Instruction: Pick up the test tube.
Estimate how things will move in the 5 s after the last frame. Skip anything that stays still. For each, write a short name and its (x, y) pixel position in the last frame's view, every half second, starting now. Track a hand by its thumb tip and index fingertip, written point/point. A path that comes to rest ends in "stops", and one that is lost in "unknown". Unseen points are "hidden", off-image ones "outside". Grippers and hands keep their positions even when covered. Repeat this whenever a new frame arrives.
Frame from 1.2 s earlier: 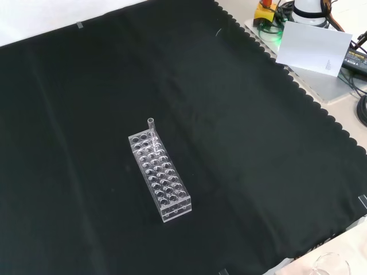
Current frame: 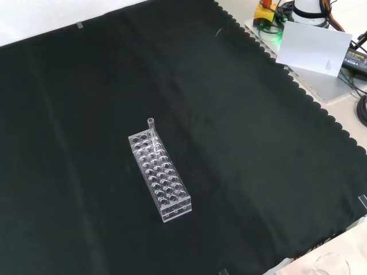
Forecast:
white robot hand: outside outside (177, 25)/(131, 20) (178, 63)/(137, 68) (183, 97)/(147, 107) (177, 114)/(143, 126) (167, 118)/(135, 130) (164, 117)/(134, 127) (164, 122)/(139, 129) (163, 123)/(145, 127) (163, 124)/(150, 126)

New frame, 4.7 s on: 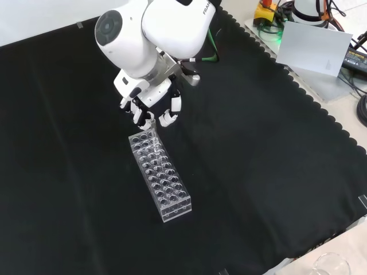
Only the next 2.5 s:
clear glass test tube: (154, 137) (155, 138) (157, 136) (155, 132) (149, 126) (146, 121)
white robot hand: (163, 122)/(149, 124) (163, 125)/(152, 127) (164, 124)/(155, 126) (160, 119)/(152, 121) (156, 112)/(148, 113) (154, 107)/(146, 108)

